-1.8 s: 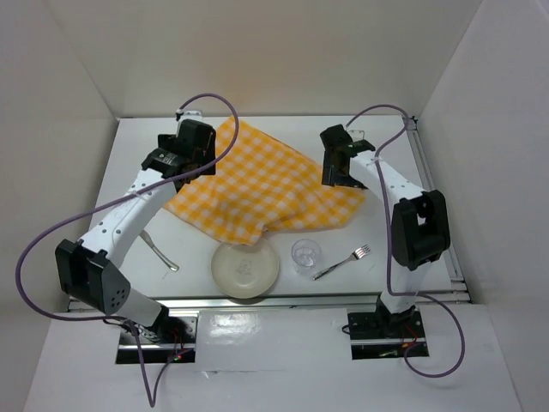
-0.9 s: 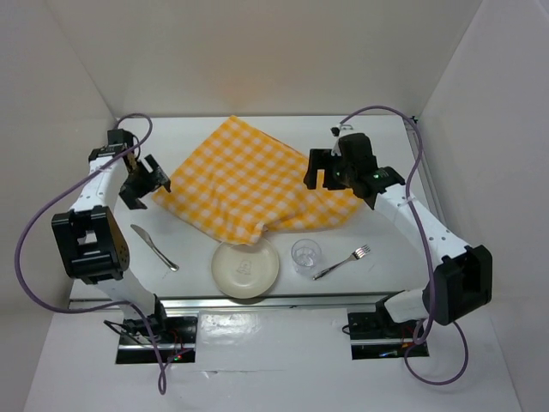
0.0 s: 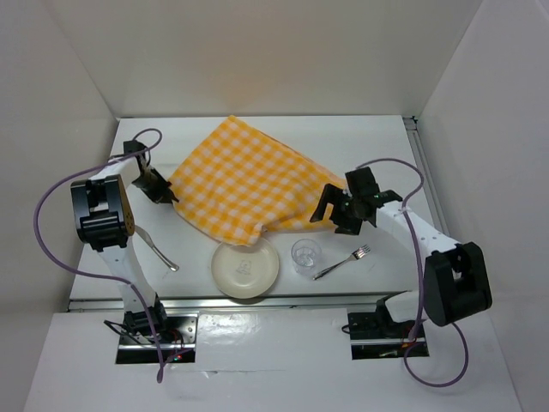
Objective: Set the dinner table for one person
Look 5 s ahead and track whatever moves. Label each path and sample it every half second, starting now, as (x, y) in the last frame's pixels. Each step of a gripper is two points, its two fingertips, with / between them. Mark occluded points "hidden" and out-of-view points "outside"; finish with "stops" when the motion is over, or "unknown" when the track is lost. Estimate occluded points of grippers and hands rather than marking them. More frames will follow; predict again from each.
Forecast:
yellow checkered cloth: (256, 184) (252, 180) (249, 169) (249, 151) (254, 149) (262, 161) (265, 167) (263, 162) (257, 146) (251, 137) (255, 148)
robot's left gripper: (176, 201)/(176, 201) (177, 197)/(177, 197) (176, 192)/(176, 192) (161, 142)/(161, 142) (180, 168)/(180, 168) (192, 193)/(192, 193) (191, 194)/(191, 194) (191, 193)/(191, 193) (182, 150)/(182, 150) (139, 100)/(139, 100) (161, 97)/(161, 97)
robot's right gripper: (311, 219)/(335, 230) (314, 211)/(332, 228) (309, 203)/(309, 203) (336, 90)/(336, 90) (322, 134)/(341, 145) (334, 172)/(355, 187) (328, 214)/(339, 235) (320, 207)/(321, 209) (329, 145)/(329, 145) (349, 93)/(349, 93) (333, 77)/(333, 77)

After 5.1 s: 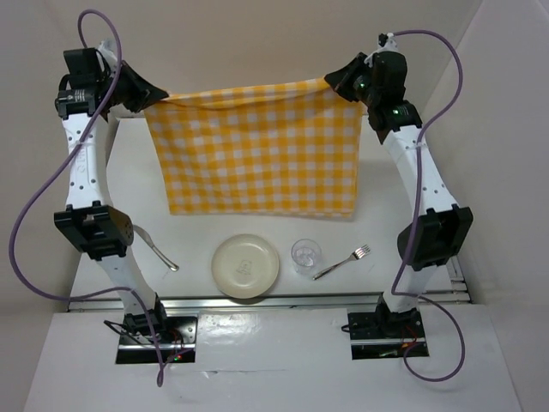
yellow checkered cloth: (257, 150) (257, 130) (262, 147) (260, 176) (256, 184) stops
robot's left gripper: (163, 94)/(163, 94) (166, 78)/(166, 78) (187, 172)/(187, 172) (181, 205)/(184, 201) (145, 190)/(161, 175) (177, 204)/(177, 204) (178, 218)/(178, 218) (178, 220)/(178, 220) (173, 195)/(173, 195) (170, 222)/(170, 222) (172, 227)/(172, 227)
robot's right gripper: (330, 76)/(330, 76) (336, 64)/(336, 64) (332, 167)/(332, 167) (326, 202)/(337, 212) (335, 186)/(353, 200) (331, 195)/(347, 205) (337, 197)/(340, 199) (339, 194)/(341, 196) (340, 169)/(361, 182) (318, 220)/(341, 229) (310, 253)/(328, 258)

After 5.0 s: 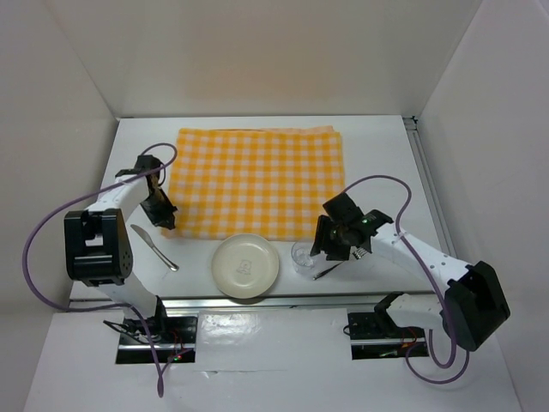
clear drinking glass: (306, 256) (309, 214) (315, 147) (321, 146) stops
cream round plate: (245, 266) (245, 266) (245, 266) (245, 266) (245, 266) (245, 266) (248, 262) (253, 227) (254, 175) (258, 169) (258, 174)
robot's left gripper: (171, 227)/(171, 227) (159, 183)/(159, 183) (164, 193)/(164, 193) (176, 212)/(176, 212) (186, 242)/(201, 236) (206, 276)/(220, 270) (218, 271)/(218, 270) (217, 234)/(218, 234) (223, 176)/(224, 175) (231, 179)/(232, 178) (224, 189)/(244, 180)
robot's right gripper: (312, 253)/(327, 257) (322, 198)/(323, 198) (327, 149)/(328, 149) (331, 149)/(334, 150) (319, 138)/(342, 148) (345, 116)/(372, 127) (344, 142)/(371, 153) (346, 142)/(374, 153) (352, 144)/(380, 156) (353, 150)/(381, 162) (348, 156)/(375, 168)

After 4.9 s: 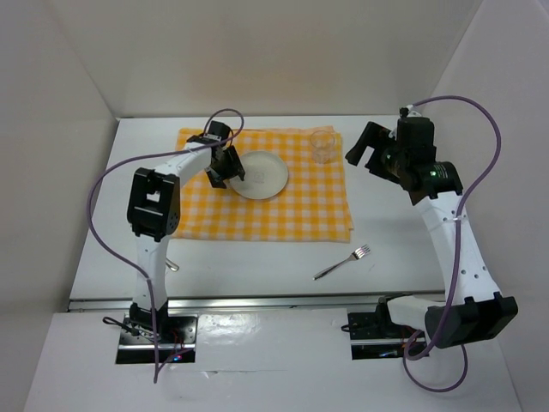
silver table knife: (154, 247) (154, 247) (154, 247) (153, 248) (155, 245) (173, 207) (193, 187) (204, 185) stops
robot's left gripper: (226, 187)/(242, 179) (198, 183)/(222, 171) (150, 253)/(165, 238) (153, 259)/(161, 248) (156, 254)/(158, 251) (151, 199)/(154, 198) (195, 192)/(198, 192) (201, 191)/(204, 191) (197, 189)/(209, 190) (184, 153)/(199, 152) (183, 163)/(199, 161)
robot's right gripper: (348, 155)/(376, 167) (347, 156)/(374, 169) (342, 163)/(368, 174) (340, 162)/(366, 174) (341, 162)/(367, 174) (343, 162)/(369, 173) (347, 166)/(374, 179) (342, 237)/(364, 252) (337, 248)/(356, 263) (327, 261)/(343, 272) (331, 265)/(337, 269)

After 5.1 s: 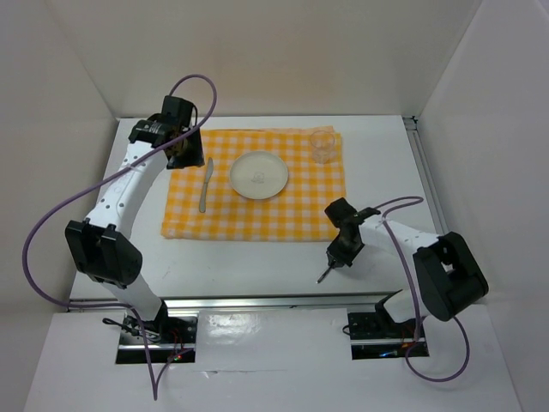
silver fork: (339, 259) (337, 207) (316, 192) (321, 190) (323, 196) stops
robot's left gripper: (183, 166)/(199, 164) (180, 163)/(196, 161) (175, 161)/(192, 158) (175, 161)/(192, 159) (175, 164)/(192, 162) (175, 166)/(191, 164) (174, 165)/(190, 163) (175, 163)/(192, 160) (178, 158)/(194, 155) (178, 150)/(194, 146) (175, 164)/(191, 160)
robot's right gripper: (333, 265)/(334, 265) (333, 211)/(334, 211) (315, 198)/(316, 198) (318, 196)/(319, 196) (319, 201)/(321, 201) (316, 201)/(328, 201) (314, 168)/(341, 170) (361, 157)/(391, 169) (361, 177)/(389, 189) (356, 180)/(384, 192) (320, 206)/(332, 208)

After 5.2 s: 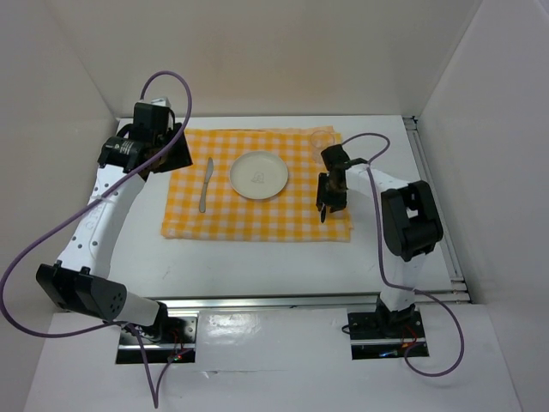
silver fork: (326, 197) (327, 194) (311, 174) (269, 225) (282, 209) (305, 191) (307, 192) stops
robot's left gripper: (173, 164)/(189, 160) (171, 164)/(188, 160) (171, 166)/(188, 162) (168, 166)/(185, 162) (195, 194)/(207, 192) (195, 196)/(206, 194) (196, 196)/(209, 194) (201, 194)/(205, 194) (197, 163)/(197, 163) (195, 188)/(209, 187) (203, 189)/(207, 188)
robot's right gripper: (320, 209)/(331, 210) (324, 203)/(328, 204) (311, 180)/(315, 180) (274, 240)/(278, 238) (285, 221)/(289, 220) (305, 204)/(310, 204) (307, 206)/(312, 206) (307, 206)/(312, 206) (308, 205)/(313, 205) stops

